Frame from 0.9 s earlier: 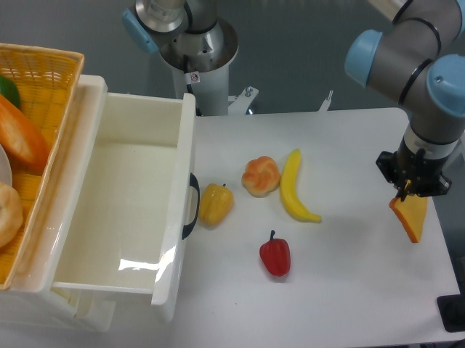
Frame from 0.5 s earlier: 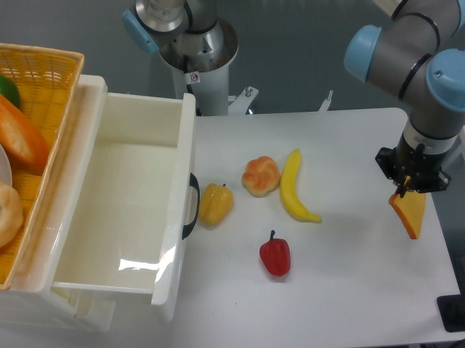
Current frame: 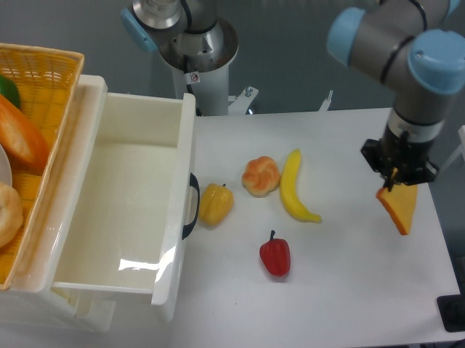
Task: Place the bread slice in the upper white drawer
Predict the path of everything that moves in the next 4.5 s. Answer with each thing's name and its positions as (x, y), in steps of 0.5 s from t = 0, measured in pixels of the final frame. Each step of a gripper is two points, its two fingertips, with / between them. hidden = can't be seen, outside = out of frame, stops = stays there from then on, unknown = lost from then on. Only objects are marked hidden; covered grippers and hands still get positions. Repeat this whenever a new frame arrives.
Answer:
bread slice: (399, 205) (322, 186) (246, 167) (177, 153) (145, 172) (142, 231) (147, 253) stops
gripper: (391, 187)/(391, 187) (323, 163)/(323, 163) (254, 141)/(254, 141) (154, 129)/(154, 129) (135, 138)/(123, 135) (151, 145)/(114, 136) (207, 145)/(156, 134) (340, 150)/(288, 150) (407, 174)/(359, 165) (417, 189)/(374, 173)

